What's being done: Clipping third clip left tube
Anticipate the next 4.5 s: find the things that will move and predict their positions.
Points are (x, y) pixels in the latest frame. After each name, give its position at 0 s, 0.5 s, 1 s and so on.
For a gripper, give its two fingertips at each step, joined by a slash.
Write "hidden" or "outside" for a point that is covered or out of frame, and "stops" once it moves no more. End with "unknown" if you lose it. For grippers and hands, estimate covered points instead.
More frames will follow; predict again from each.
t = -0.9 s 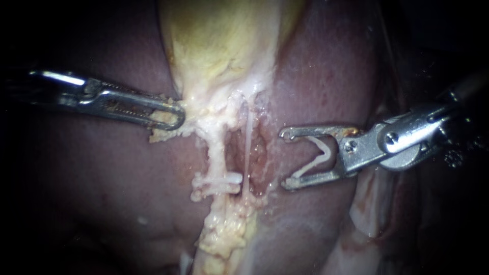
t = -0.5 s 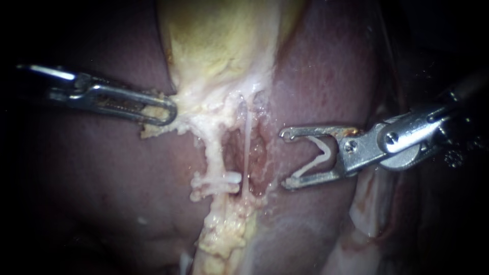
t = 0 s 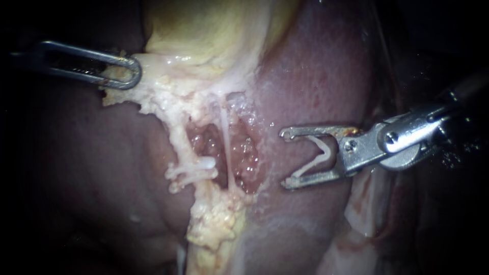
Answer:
white surgical clip: (312, 157) (284, 157) (262, 159) (250, 162) (227, 161) (199, 160) (187, 160) (187, 154) (187, 151) (182, 155)
gallbladder with pale duct tissue: (206, 53) (212, 56) (216, 57) stops
left gripper: (141, 74)/(136, 79) (148, 78)/(143, 83) (153, 81)/(147, 86) (155, 83)/(149, 87) (155, 84)/(150, 88) stops
right gripper: (280, 134)/(283, 185) (255, 135)/(253, 184) (235, 139)/(230, 186) (223, 142)/(222, 187) (201, 142)/(200, 188) (171, 141)/(171, 187) (155, 141)/(157, 186) (155, 137)/(156, 179) (154, 139)/(154, 170) (148, 152)/(149, 159)

